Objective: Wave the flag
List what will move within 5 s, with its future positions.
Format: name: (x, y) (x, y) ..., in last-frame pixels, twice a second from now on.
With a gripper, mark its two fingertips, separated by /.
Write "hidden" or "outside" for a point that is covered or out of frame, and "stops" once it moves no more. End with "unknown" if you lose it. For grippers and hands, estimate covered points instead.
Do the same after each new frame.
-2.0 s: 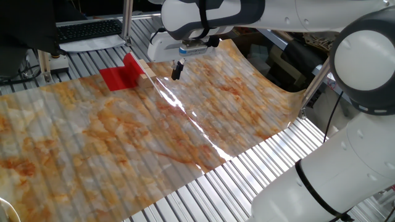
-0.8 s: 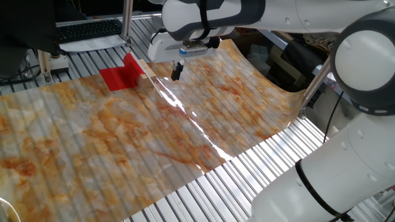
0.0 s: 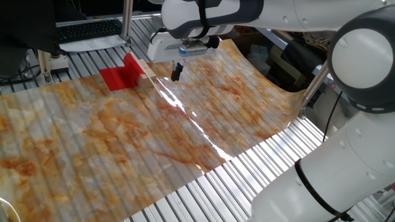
gripper: (175, 80)/(175, 80) (175, 81)/(175, 81) (175, 81)/(175, 81) (175, 81)/(175, 81) (175, 81)/(175, 81) (176, 82)/(176, 82) (177, 83)/(177, 83) (177, 86)/(177, 86) stops

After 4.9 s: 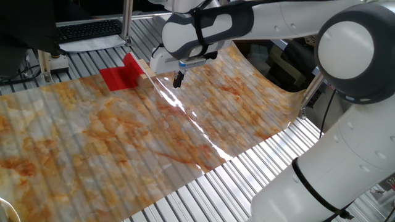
gripper: (177, 87)/(177, 87) (177, 87)/(177, 87) (177, 87)/(177, 87) (177, 87)/(177, 87) (177, 87)/(177, 87) (177, 87)/(177, 87) (170, 82)/(170, 82) (167, 78)/(167, 78) (167, 78)/(167, 78) (163, 77)/(163, 77) (162, 77)/(162, 77)

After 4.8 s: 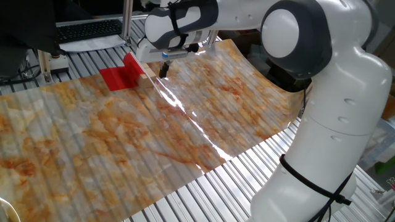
gripper: (163, 77)/(163, 77) (162, 77)/(162, 77) (158, 72)/(158, 72) (154, 73)/(154, 73) (154, 75)/(154, 75) (153, 75)/(153, 75) (153, 79)/(153, 79) stops

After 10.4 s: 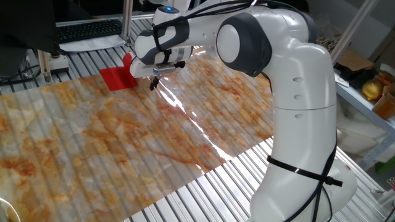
red flag on white stick: (126, 75) (126, 75) (126, 75) (126, 74) (126, 73) (127, 69) (128, 65) (129, 61) (131, 57) (134, 52) (141, 40)
gripper: (162, 88)/(144, 91) (162, 88)/(144, 91) (162, 88)/(144, 91) (162, 88)/(144, 91) (153, 86)/(153, 86) (154, 81)/(153, 81) (155, 69)/(155, 69) (155, 68)/(155, 68) (155, 67)/(155, 67) (158, 60)/(157, 60) (162, 52)/(162, 52)

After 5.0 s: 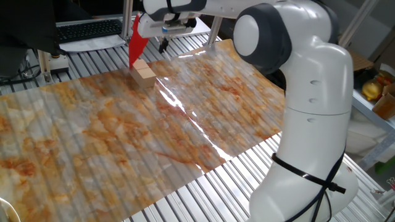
red flag on white stick: (141, 40) (142, 37) (143, 35) (152, 33) (162, 31) (159, 33) (151, 37) (141, 41) (132, 47) (124, 50) (123, 52)
gripper: (163, 52)/(162, 52) (162, 51)/(162, 51) (165, 49)/(165, 49) (177, 46)/(177, 46) (186, 43)/(186, 43) (178, 47)/(178, 47) (167, 51)/(166, 51) (156, 54)/(156, 54) (146, 58)/(146, 58) (140, 61)/(140, 61) (147, 59)/(147, 59)

